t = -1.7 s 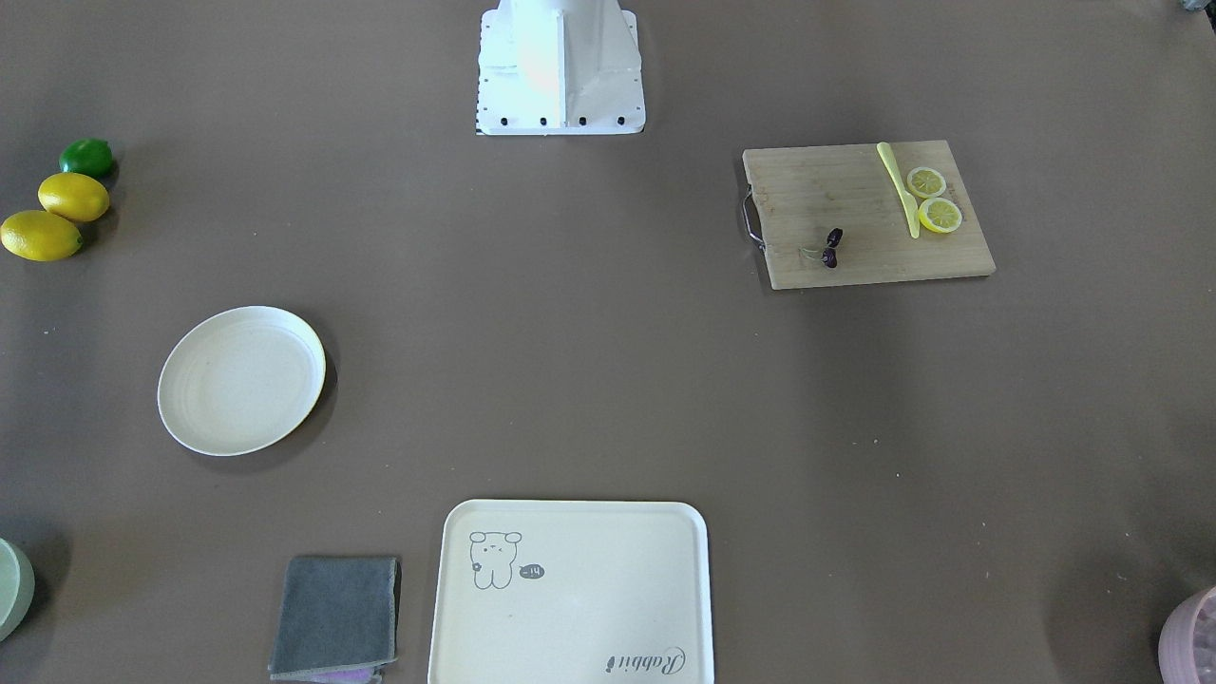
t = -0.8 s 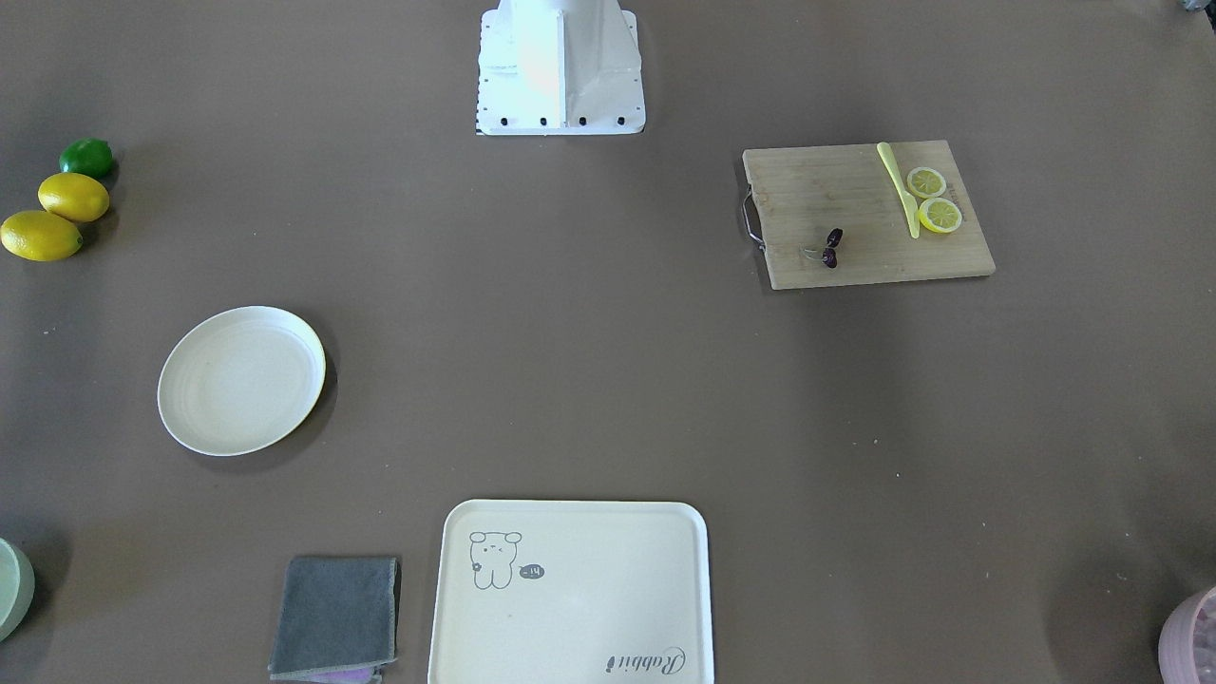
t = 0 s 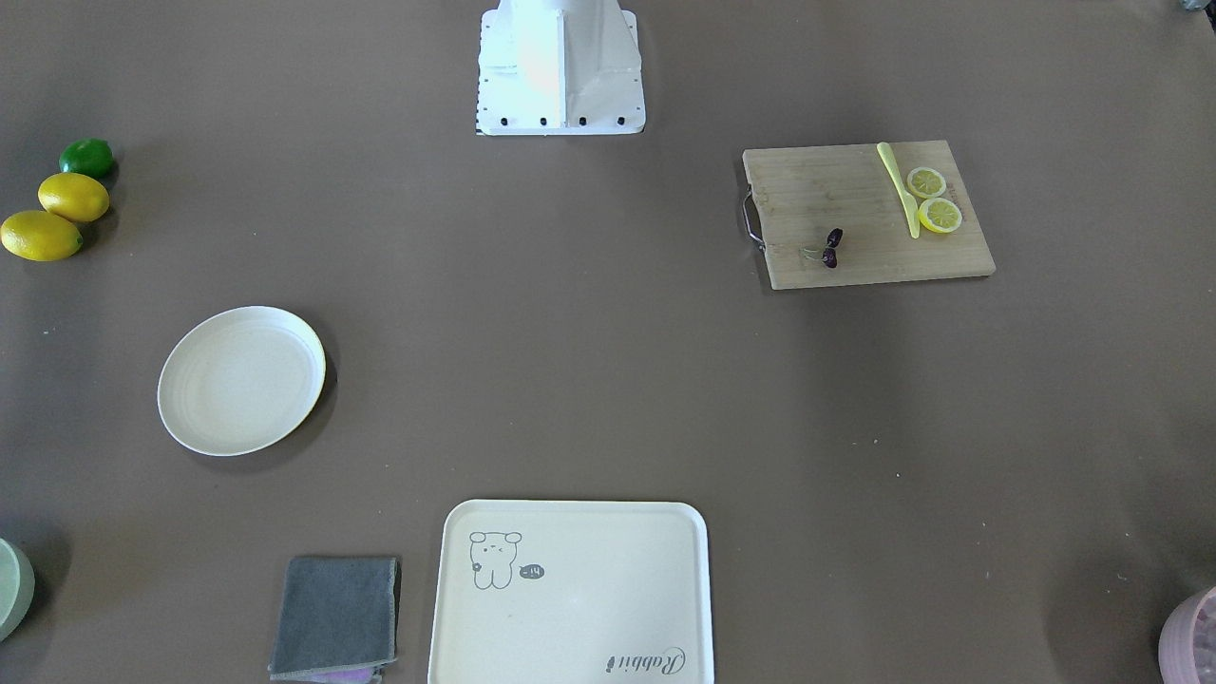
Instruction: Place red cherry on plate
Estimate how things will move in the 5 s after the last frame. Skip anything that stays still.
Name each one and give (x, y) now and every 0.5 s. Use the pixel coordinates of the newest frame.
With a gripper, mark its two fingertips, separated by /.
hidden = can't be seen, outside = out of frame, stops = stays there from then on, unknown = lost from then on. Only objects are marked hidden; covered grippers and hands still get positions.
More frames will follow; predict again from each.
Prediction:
round white plate: (241, 380) (241, 380) (241, 380) (241, 380) (241, 380) (241, 380) (244, 375) (251, 366) (258, 356) (312, 364) (415, 359)
robot's right gripper: outside outside outside outside outside (143, 331)/(64, 354) (197, 356)/(129, 374) (199, 362)/(159, 372) (181, 368)/(177, 369) (210, 376)/(206, 377) (418, 355)/(415, 356)

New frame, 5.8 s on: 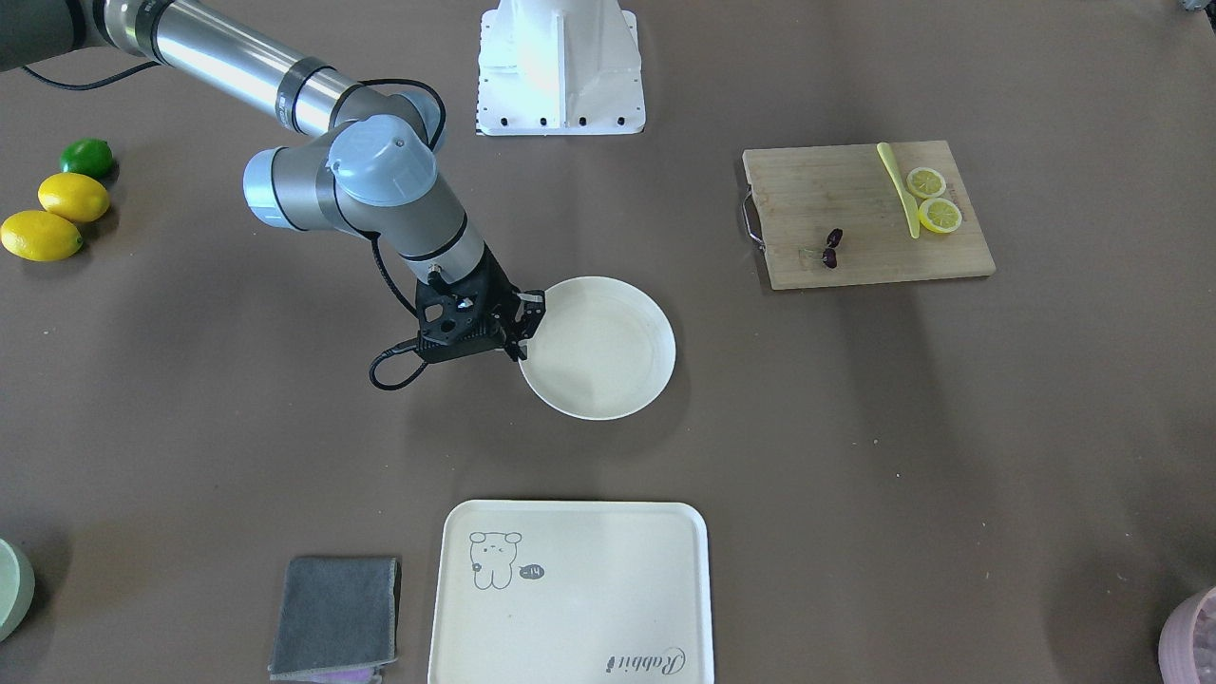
robot's left gripper: outside outside (1191, 265)/(1134, 256) (986, 268)/(928, 255) (884, 261)/(829, 243) (862, 255)/(809, 233) (860, 251)/(811, 230) (850, 250)/(812, 234) (847, 250)/(815, 236) (839, 248)/(825, 242) (833, 246)/(824, 242)
robot's right gripper: (522, 355)/(519, 355) (529, 350)/(497, 358) (482, 342)/(415, 357) (389, 366)/(320, 380) (343, 383)/(272, 394) (315, 394)/(244, 401) (303, 400)/(232, 405) (299, 405)/(228, 408) stops

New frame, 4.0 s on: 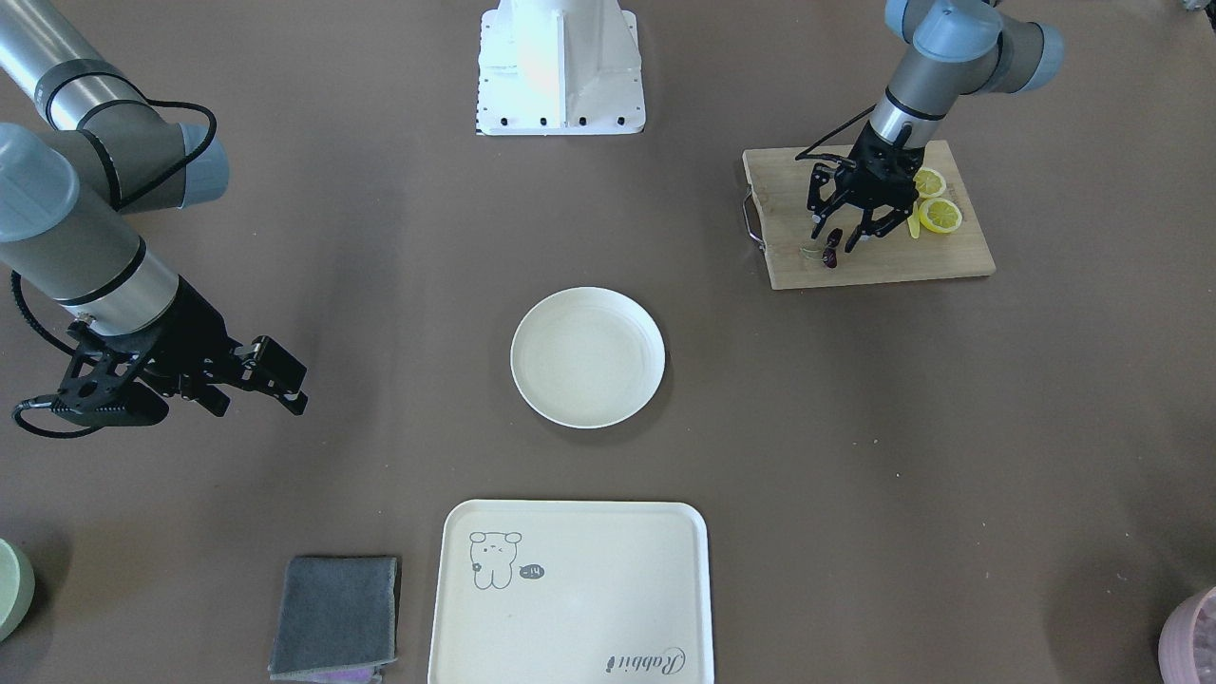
pair of dark red cherries: (830, 249) (825, 250) (820, 251) (773, 268) (715, 289) (660, 313) (609, 340) (578, 359) (584, 363) stops
robot's left gripper: (847, 250)/(816, 237) (838, 248)/(826, 242) (833, 246)/(824, 242) (839, 249)/(836, 247) (771, 274)/(768, 272) (645, 297)/(642, 295) (585, 323)/(581, 322) (597, 354)/(585, 351) (633, 360)/(573, 341) (777, 426)/(703, 413) (992, 480)/(908, 473)
robot's right gripper: (302, 408)/(230, 409) (306, 410)/(233, 410) (303, 410)/(230, 410) (302, 409)/(229, 409) (302, 407)/(229, 408) (300, 406)/(227, 407) (299, 405)/(226, 406) (302, 405)/(229, 406) (304, 405)/(230, 406) (282, 398)/(207, 404) (131, 399)/(44, 412)

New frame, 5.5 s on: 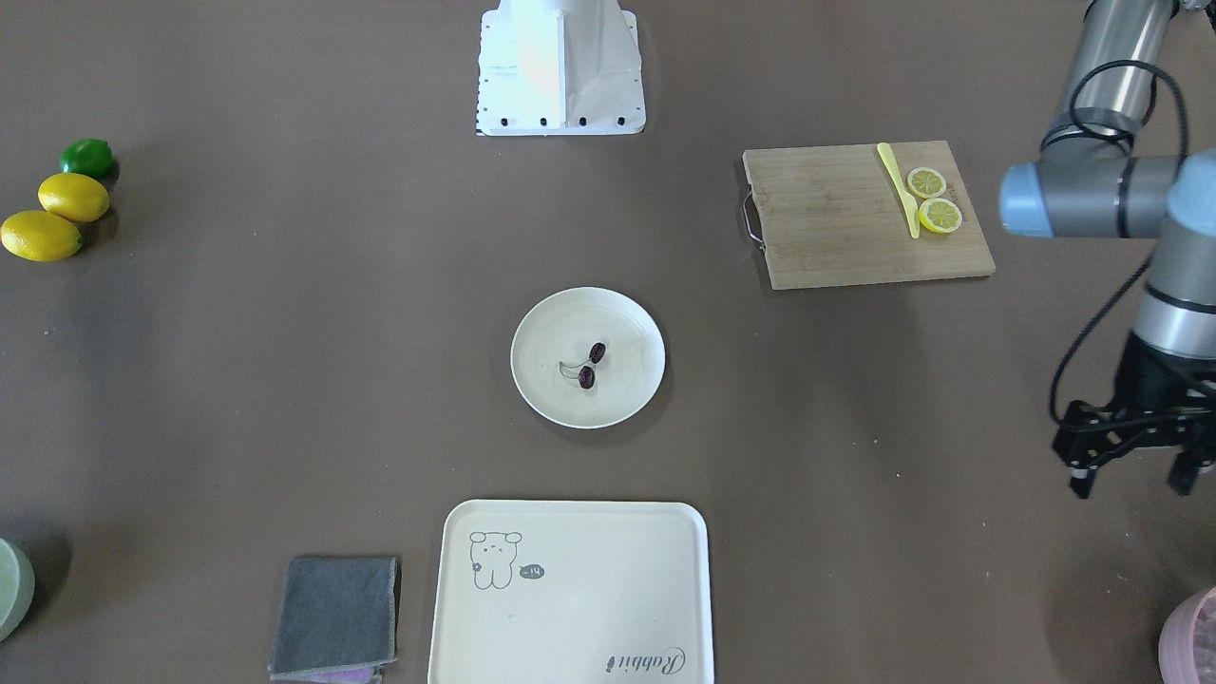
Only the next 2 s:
robot's left gripper: outside/(1160, 474) outside outside outside outside

